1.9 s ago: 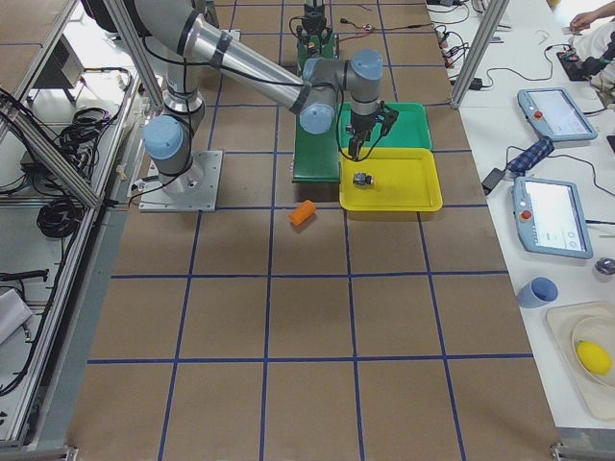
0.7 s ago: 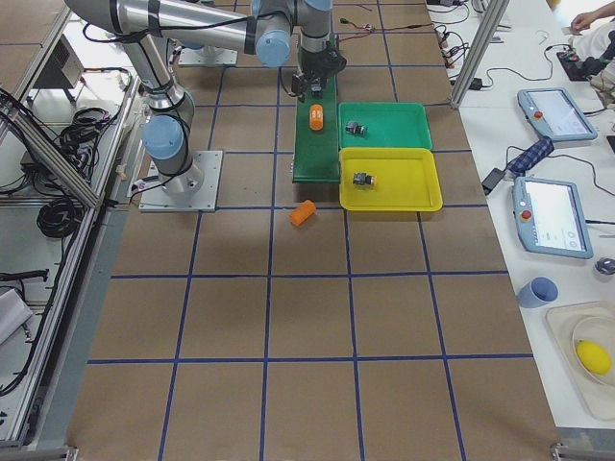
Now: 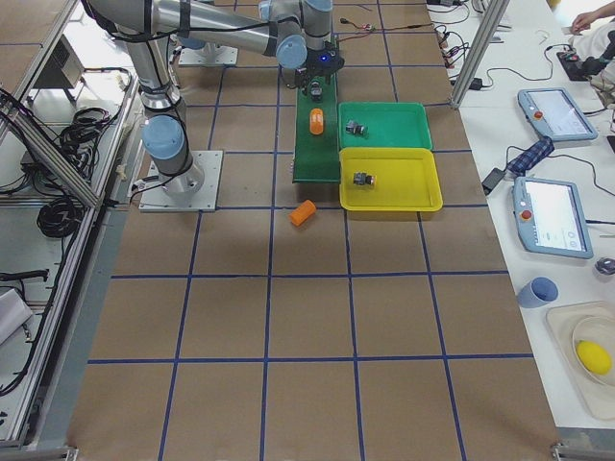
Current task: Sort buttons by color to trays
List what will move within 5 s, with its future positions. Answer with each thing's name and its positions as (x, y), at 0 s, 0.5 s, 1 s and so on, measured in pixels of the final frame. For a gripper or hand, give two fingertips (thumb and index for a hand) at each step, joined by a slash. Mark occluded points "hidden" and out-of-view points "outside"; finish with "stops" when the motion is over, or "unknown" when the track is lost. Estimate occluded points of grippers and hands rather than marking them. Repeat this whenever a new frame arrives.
black button with green cap: (316, 92) (316, 95) (316, 98) (318, 100) (327, 100) (344, 101) (360, 108) (374, 120) stops
orange cylinder: (316, 121) (316, 125) (316, 128) (316, 132) (316, 135) (316, 139) (316, 142) (316, 146) (316, 149) (316, 153) (316, 157)
human hand: (578, 29)/(572, 30) (578, 28)/(572, 29) (578, 28)/(572, 29) (578, 28)/(572, 29) (578, 28)/(572, 29) (578, 27)/(572, 28) (578, 27)/(572, 28) (578, 29)/(572, 30) (578, 28)/(572, 29) (578, 28)/(572, 28) (578, 14)/(572, 13)
robot's right gripper: (327, 85)/(306, 95) (331, 90)/(310, 98) (331, 95)/(310, 102) (330, 99)/(310, 106) (325, 103)/(316, 106) (343, 100)/(335, 105) (375, 108)/(369, 116) (384, 113)/(379, 123) (372, 95)/(360, 111) (346, 91)/(329, 104) (333, 91)/(315, 102)

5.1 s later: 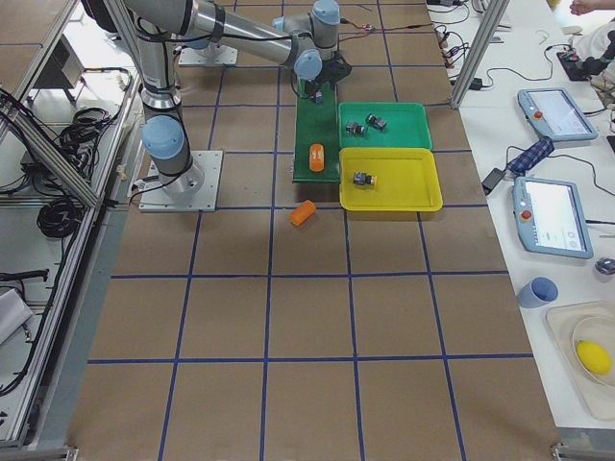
black button with yellow cap: (315, 96) (316, 99) (318, 103) (336, 113) (353, 126) (366, 152) (376, 172) stops
orange cylinder: (316, 158) (316, 162) (316, 166) (316, 170) (316, 175) (316, 185) (316, 193) stops
human hand: (578, 12)/(572, 11) (580, 15)/(573, 13) (581, 18)/(575, 16) (580, 23)/(574, 23) (579, 28)/(573, 29) outside outside outside outside (582, 33)/(575, 34) (582, 32)/(575, 33)
robot's right gripper: (332, 91)/(314, 102) (327, 95)/(310, 105) (322, 102)/(311, 108) (335, 106)/(327, 110) (366, 127)/(360, 134) (384, 151)/(381, 158) (385, 145)/(379, 161) (355, 105)/(347, 124) (321, 78)/(315, 95) (313, 73)/(310, 92) (311, 69)/(311, 88)

